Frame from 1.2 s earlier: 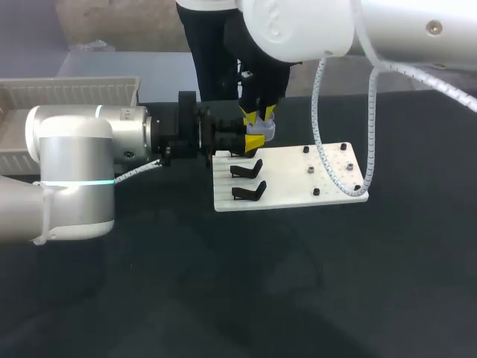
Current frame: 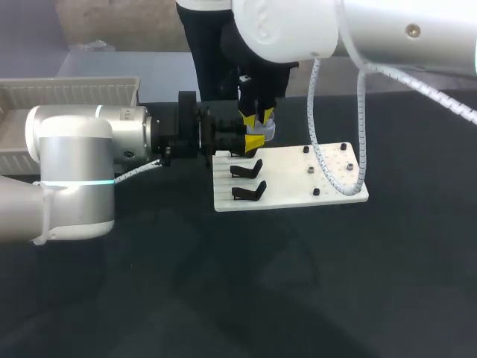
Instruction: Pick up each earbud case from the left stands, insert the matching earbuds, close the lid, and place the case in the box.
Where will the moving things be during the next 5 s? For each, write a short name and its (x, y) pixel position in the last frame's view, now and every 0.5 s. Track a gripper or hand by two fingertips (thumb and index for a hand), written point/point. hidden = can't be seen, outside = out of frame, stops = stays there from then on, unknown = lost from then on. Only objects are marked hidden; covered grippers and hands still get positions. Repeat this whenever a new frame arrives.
translucent lavender earbud case: (261, 128) (261, 128) (262, 128) (262, 128) (262, 128) (262, 128) (261, 128) (261, 128) (261, 129) (238, 112) (175, 98)
robot's left gripper: (262, 129)/(264, 138) (263, 129)/(264, 138) (263, 129)/(264, 138) (263, 129)/(264, 138) (263, 129)/(264, 138) (263, 129)/(264, 138) (263, 129)/(264, 138) (263, 129)/(264, 138) (263, 129)/(264, 138) (252, 118)/(254, 127) (172, 80)/(176, 89)
robot's right gripper: (254, 124)/(261, 122) (254, 124)/(262, 121) (255, 128)/(262, 124) (255, 127)/(262, 124) (252, 128)/(264, 123) (251, 128)/(264, 122) (251, 90)/(267, 85) (259, 106)/(276, 103) (258, 117)/(277, 114) (271, 96)/(299, 98) (280, 112)/(326, 119)

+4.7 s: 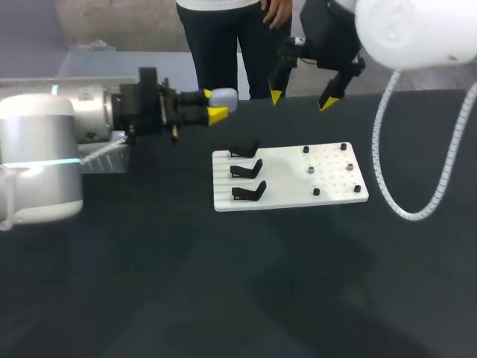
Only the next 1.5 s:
translucent lavender earbud case: (223, 101) (143, 96) (106, 112) (98, 140)
person's hand: (263, 10)/(264, 22) (263, 10)/(264, 22) (264, 11)/(268, 26) (265, 13)/(276, 33)
robot's left gripper: (225, 101)/(228, 110) (139, 80)/(143, 89) (92, 107)/(98, 114) (84, 106)/(96, 120)
robot's right gripper: (277, 101)/(319, 106) (278, 117)/(324, 125) (267, 129)/(314, 138) (261, 124)/(308, 133)

